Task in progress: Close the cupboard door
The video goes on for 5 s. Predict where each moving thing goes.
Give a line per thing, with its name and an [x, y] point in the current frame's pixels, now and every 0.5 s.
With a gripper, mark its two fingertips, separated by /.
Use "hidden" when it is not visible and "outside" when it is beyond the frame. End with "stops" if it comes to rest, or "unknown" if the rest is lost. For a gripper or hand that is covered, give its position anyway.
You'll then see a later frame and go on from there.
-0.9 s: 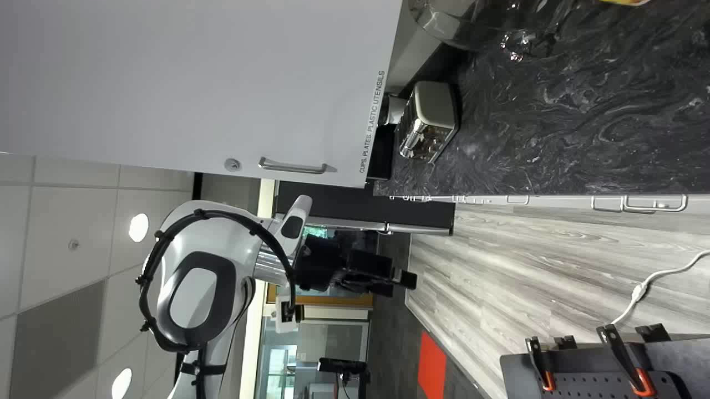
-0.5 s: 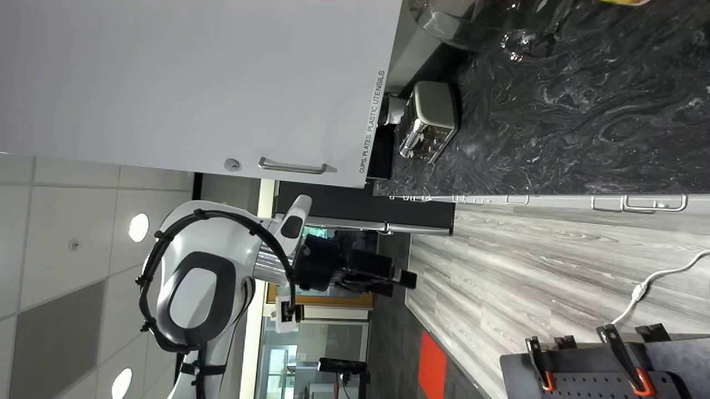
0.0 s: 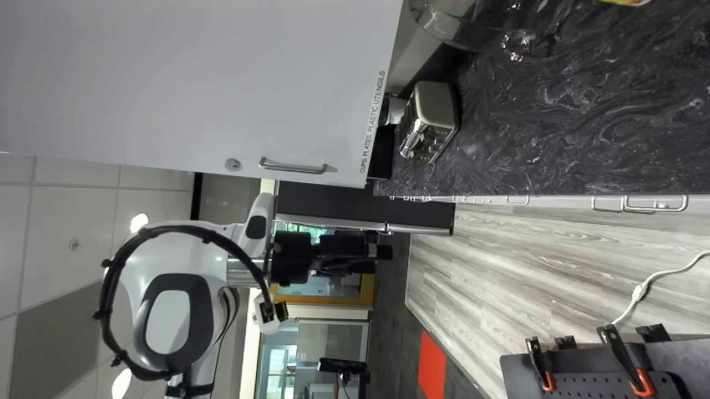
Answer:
gripper: [392, 253]/[375, 268] [341, 227]/[328, 241] [284, 179]/[273, 197] [231, 159]/[226, 182] [226, 163]/[221, 185] [219, 162]/[215, 185] [215, 162]/[212, 185] [210, 163]/[209, 177] [207, 162]/[207, 163] stops

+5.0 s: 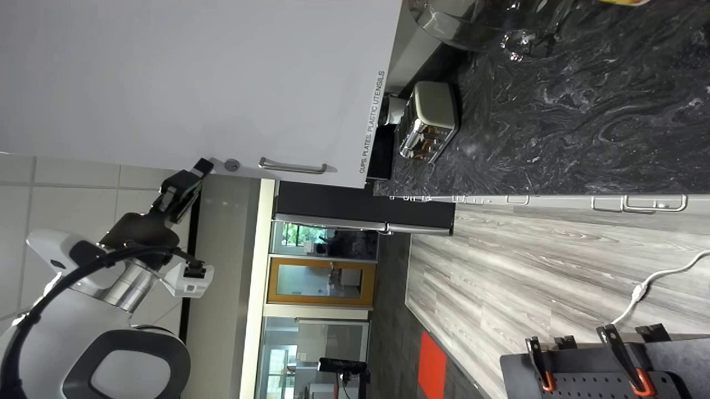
white cupboard door with metal handle: [194, 82] [194, 75] [194, 68] [195, 58] [196, 45] [199, 33] [204, 23] [206, 16] stops
gripper: [207, 161]/[207, 161] [214, 152]/[214, 152] [219, 133]/[219, 133] [221, 112]/[221, 112] [228, 84]/[228, 84] [233, 58]/[233, 59] [236, 38]/[236, 38] [239, 25]/[239, 25] [226, 17]/[226, 17] [199, 38]/[199, 38] [229, 120]/[229, 121]

